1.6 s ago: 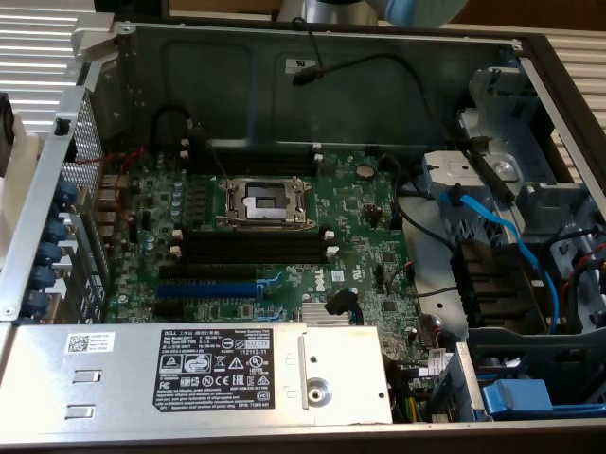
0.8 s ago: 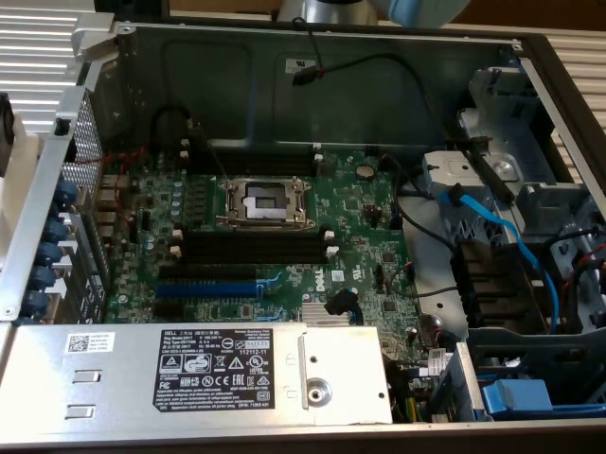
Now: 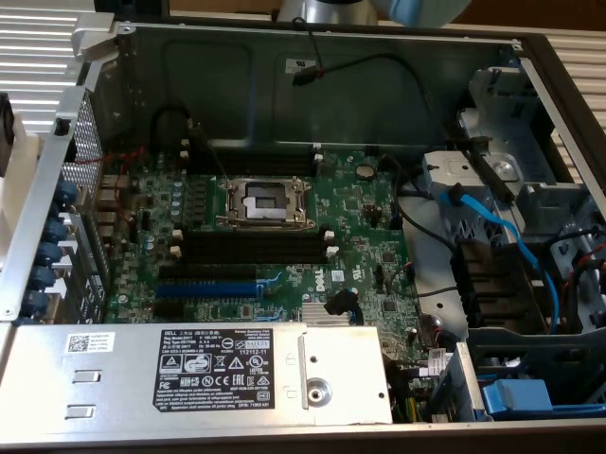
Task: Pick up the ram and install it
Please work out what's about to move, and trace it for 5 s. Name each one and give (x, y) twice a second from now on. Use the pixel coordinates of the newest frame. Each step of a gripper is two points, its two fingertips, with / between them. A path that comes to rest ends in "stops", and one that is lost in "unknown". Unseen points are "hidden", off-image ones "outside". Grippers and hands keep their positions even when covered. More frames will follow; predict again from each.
green RAM stick: hidden hidden hidden hidden (23, 43) (27, 35) (36, 26) (46, 20) (59, 18) (77, 18) (99, 17)
gripper: outside outside outside outside outside outside outside outside (13, 8)/(12, 9) (50, 9)/(50, 10) (84, 9)/(84, 10)

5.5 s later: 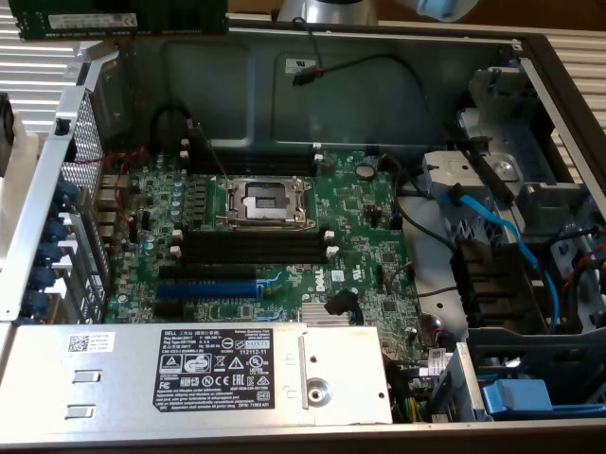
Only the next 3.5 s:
green RAM stick: (121, 17) (152, 18) (185, 17) (220, 16) (236, 15) (252, 13) (259, 12) (260, 11)
gripper: (115, 8)/(115, 10) (145, 8)/(145, 10) (181, 8)/(181, 10) (215, 6)/(216, 7) (241, 2)/(242, 4) (249, 0)/(250, 2) stops

